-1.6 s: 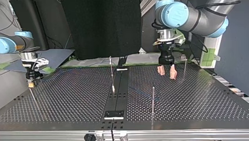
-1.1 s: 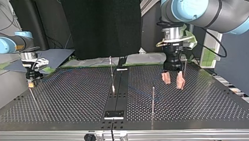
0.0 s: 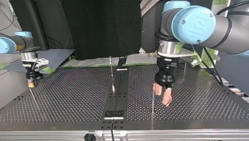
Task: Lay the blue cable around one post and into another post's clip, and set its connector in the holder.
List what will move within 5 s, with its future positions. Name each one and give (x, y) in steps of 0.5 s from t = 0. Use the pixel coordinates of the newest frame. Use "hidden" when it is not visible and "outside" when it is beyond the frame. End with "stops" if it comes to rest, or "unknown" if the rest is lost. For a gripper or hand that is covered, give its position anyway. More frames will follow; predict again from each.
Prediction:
robot's left gripper: (162, 91) (159, 96) (163, 101) (162, 86) (163, 78) (169, 73) (177, 73) stops

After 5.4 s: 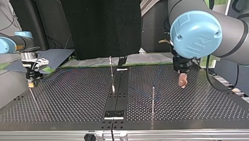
robot's left gripper: (182, 73) (183, 73) (181, 72) (155, 63) (135, 53) (135, 48) (136, 43) (138, 38) (141, 32) (143, 26) (146, 20)

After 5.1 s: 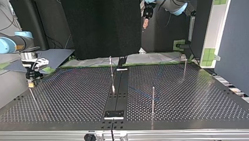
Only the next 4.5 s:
robot's left gripper: (146, 20) (145, 23) (143, 27) (141, 31) (140, 34) stops

